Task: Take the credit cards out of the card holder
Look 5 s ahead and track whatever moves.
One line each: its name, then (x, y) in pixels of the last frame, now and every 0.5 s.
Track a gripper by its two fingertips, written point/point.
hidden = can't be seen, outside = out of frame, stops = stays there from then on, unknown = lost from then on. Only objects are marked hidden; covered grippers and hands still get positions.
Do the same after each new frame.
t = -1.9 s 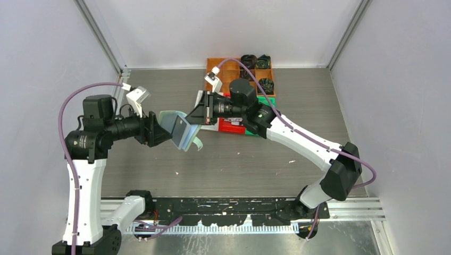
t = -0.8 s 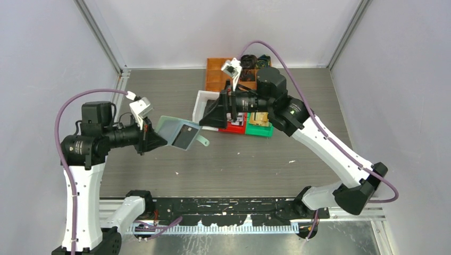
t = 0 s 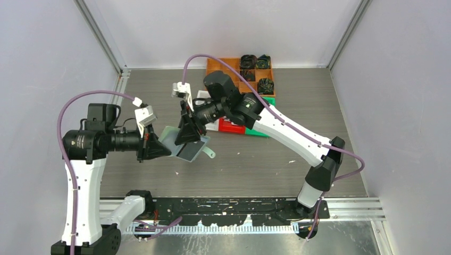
pale green card holder: (183, 143) (178, 129) (179, 106) (183, 104) (180, 108) (176, 113) (176, 126) (178, 142) (175, 141) (173, 126) (176, 121)
black credit card: (190, 149) (185, 141) (185, 123) (187, 121) (183, 123) (179, 127) (178, 138) (177, 151) (172, 151) (166, 135) (168, 129)
robot's left gripper: (171, 151)/(171, 151) (164, 128)/(176, 145) (167, 126)/(178, 139) (174, 130)/(178, 143) (174, 126)/(175, 142) (174, 125)/(175, 130) (173, 133)/(174, 135) (172, 148)/(173, 150) (170, 151)/(172, 159) (174, 143)/(180, 156) (176, 140)/(178, 145)
robot's right gripper: (175, 143)/(175, 138) (175, 122)/(175, 122) (181, 100)/(181, 99) (185, 98)/(185, 98) (180, 100)/(180, 100) (177, 104)/(177, 104) (178, 116)/(179, 111) (189, 139)/(189, 130) (184, 144)/(184, 144) (183, 124)/(183, 123) (187, 123)/(187, 122)

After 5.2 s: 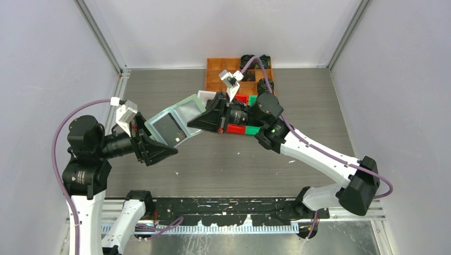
pale green card holder: (177, 121) (178, 121) (180, 124) (180, 127) (181, 129) (183, 129) (184, 129) (182, 135) stops
black credit card: (169, 130) (172, 127) (171, 128) (171, 129) (174, 131) (176, 132) (176, 131) (174, 138) stops
robot's left gripper: (174, 136)/(178, 147) (174, 134)/(176, 139) (172, 135)/(174, 138) (170, 137)/(172, 139) (173, 140)/(174, 142) (175, 141)/(176, 143) (176, 140)/(177, 141) (176, 138)/(178, 139) (176, 138)/(177, 139) (175, 135)/(177, 136) (175, 133)/(178, 134)
robot's right gripper: (187, 123)/(187, 122) (189, 123)/(189, 123) (199, 110)/(200, 106) (194, 108)/(195, 106) (185, 119)/(186, 120) (185, 121)/(185, 122) (182, 123)/(182, 123) (180, 132)/(180, 132) (184, 133)/(183, 133) (180, 138)/(180, 138) (181, 138)/(181, 138)

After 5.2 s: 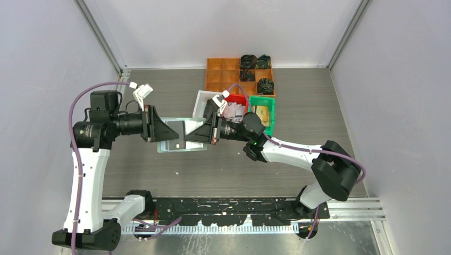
black credit card: (176, 135) (178, 135) (179, 135) (178, 136) (179, 136) (183, 137) (186, 137) (189, 135) (192, 133) (187, 133) (186, 132)
robot's right gripper: (185, 137)/(185, 137) (189, 135)/(189, 135) (191, 133)/(190, 134) (185, 137)/(184, 137) (186, 137)/(186, 137) (191, 136)/(191, 136) (193, 136)/(193, 136) (195, 134)/(195, 134) (200, 131)/(199, 131) (193, 134)/(191, 134) (189, 131)/(189, 131)

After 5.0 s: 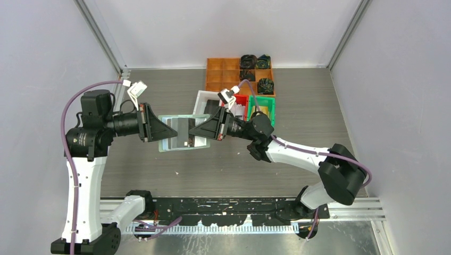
pale green card holder: (184, 133) (181, 131) (171, 141) hidden hidden hidden hidden (169, 152) stops
black credit card: (186, 132) (209, 122) (218, 102) (214, 103) (212, 105) (212, 107) stops
robot's left gripper: (176, 131)/(177, 132) (174, 130)/(175, 131) (165, 140)/(168, 142) (158, 145)/(160, 149) (162, 136)/(164, 139) (164, 142)/(167, 147) (172, 145)/(183, 161) (173, 147)/(186, 163) (138, 123)/(158, 129) (133, 132)/(152, 130) (144, 128)/(161, 125)
robot's right gripper: (189, 130)/(189, 130) (213, 121)/(213, 120) (221, 101)/(221, 101) (216, 103)/(217, 103) (212, 102)/(212, 102) (212, 102)/(214, 103) (215, 95)/(222, 96) (239, 97)/(251, 99) (285, 112)/(304, 122) (307, 120)/(323, 133) (298, 123)/(316, 132)

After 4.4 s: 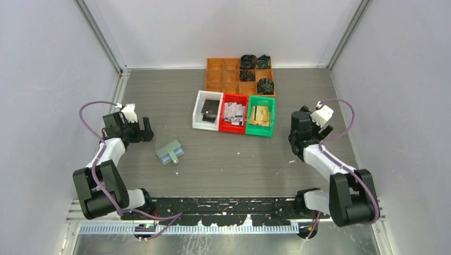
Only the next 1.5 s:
robot's left gripper: (133, 135)/(152, 134) (143, 130)/(160, 126) (150, 124)/(169, 124) (150, 124)/(169, 124)
robot's right gripper: (306, 119)/(322, 132) (301, 122)/(319, 132) (296, 120)/(314, 128) (295, 120)/(313, 128)

